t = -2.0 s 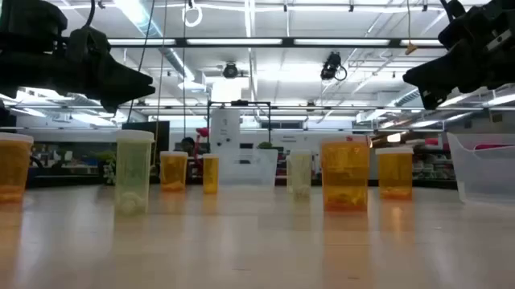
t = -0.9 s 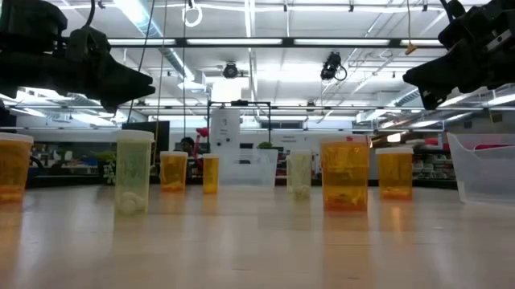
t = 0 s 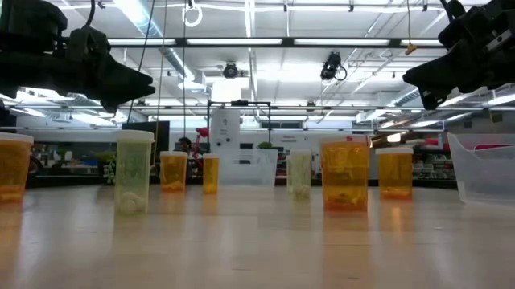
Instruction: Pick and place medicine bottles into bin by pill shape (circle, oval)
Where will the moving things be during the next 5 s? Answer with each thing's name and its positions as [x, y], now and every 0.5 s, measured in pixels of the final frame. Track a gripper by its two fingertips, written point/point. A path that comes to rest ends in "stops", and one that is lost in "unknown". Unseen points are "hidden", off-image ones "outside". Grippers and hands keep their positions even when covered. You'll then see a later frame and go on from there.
amber pill bottle: [173, 172] [173, 172] [173, 172] [173, 172] [173, 172] [173, 172] [177, 172] [179, 172] [179, 172] [186, 164] [204, 139]
robot's left gripper: [156, 92]/[153, 82] [151, 104]/[148, 89] [143, 128]/[139, 117] [139, 155]/[137, 147] [150, 167]/[151, 161] [159, 178]/[162, 176] [176, 167]/[179, 164] [179, 164]/[182, 162] [181, 163]/[182, 162] [182, 162]/[184, 161] [203, 131]/[206, 128]

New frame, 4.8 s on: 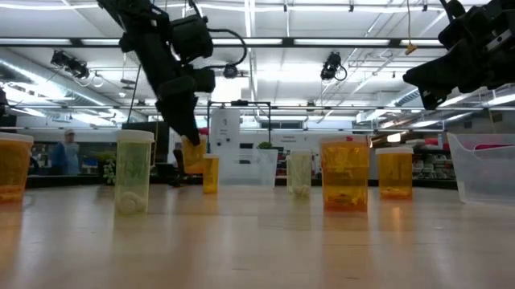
amber pill bottle: [194, 153] [218, 119] [238, 122] [247, 139] [250, 154] [252, 161] [252, 167] [253, 171] stops
robot's left gripper: [195, 146]/[198, 143] [217, 110]/[222, 105] [237, 112]/[243, 109] [243, 135]/[251, 134] [248, 146]/[256, 145] [249, 158]/[257, 158] [249, 163]/[257, 163] [247, 161]/[257, 163] [252, 145]/[261, 146] [279, 131]/[283, 129] [301, 124]/[298, 120]

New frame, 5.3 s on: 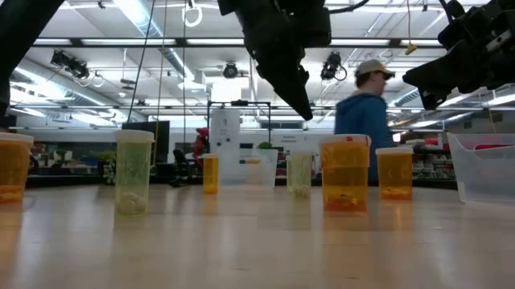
amber pill bottle: [345, 173] [350, 173] [355, 173] [362, 173] [379, 173] [395, 173] [395, 167] [382, 114] [358, 51] [330, 18] [308, 33]
robot's left gripper: [309, 118]/[305, 110] [320, 117]/[314, 110] [334, 157]/[326, 159] [357, 171]/[357, 176] [379, 174]/[387, 179] [399, 163]/[412, 164] [398, 162]/[410, 163] [384, 106]/[394, 97] [361, 49]/[367, 32] [331, 16]/outside [306, 42]/[312, 30]

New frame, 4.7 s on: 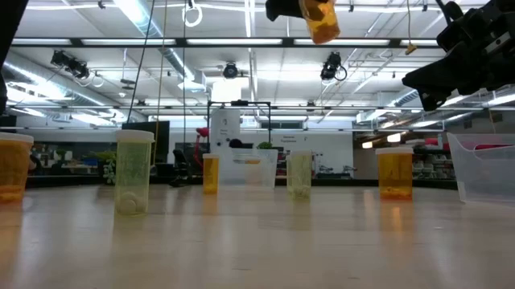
amber pill bottle: [319, 16] [301, 44] [282, 69] [265, 84] [257, 95] [256, 113] [254, 134] [250, 157] [248, 168] stops
robot's left gripper: [321, 19]/[326, 2] [299, 53]/[305, 42] [284, 70]/[290, 64] [263, 84]/[271, 81] [255, 93]/[262, 91] [254, 112]/[261, 109] [255, 131]/[262, 129] [247, 160]/[254, 160] [245, 169]/[252, 169] [244, 160]/[253, 160] [243, 117]/[246, 113]

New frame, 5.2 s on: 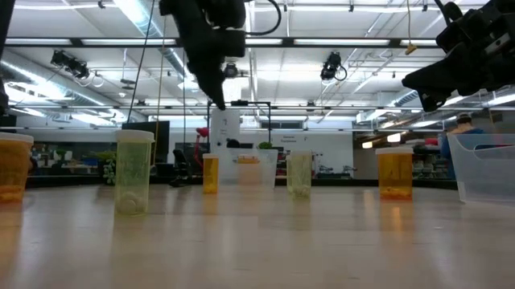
amber pill bottle: [7, 168] [7, 168] [7, 168] [7, 168] [7, 168] [7, 168] [7, 168] [7, 168] [19, 159] [86, 128] [152, 109]
robot's left gripper: [223, 109]/[221, 102] [155, 124]/[144, 116] [94, 118]/[66, 108] [38, 112]/[7, 103] outside outside [11, 171]/outside [13, 174]/outside [16, 171]/outside [96, 131]/[80, 124] [160, 115]/[152, 109]

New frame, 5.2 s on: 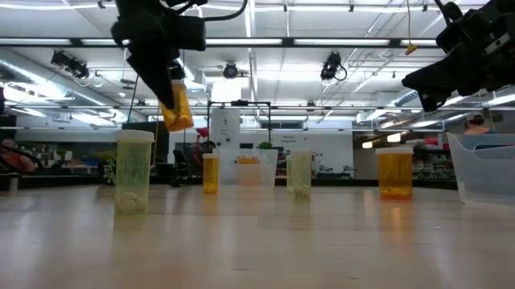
amber pill bottle: [175, 106] [208, 100] [228, 86] [248, 72] [252, 92] [251, 89] [248, 106] [237, 140] [232, 154] [228, 158] [227, 159]
robot's left gripper: [179, 114]/[172, 108] [211, 107]/[209, 104] [239, 88]/[240, 88] [250, 75]/[253, 76] [251, 99]/[256, 101] [251, 91]/[257, 92] [245, 111]/[251, 111] [233, 144]/[240, 145] [232, 151]/[238, 153] [229, 153]/[236, 155] [228, 154]/[233, 156]

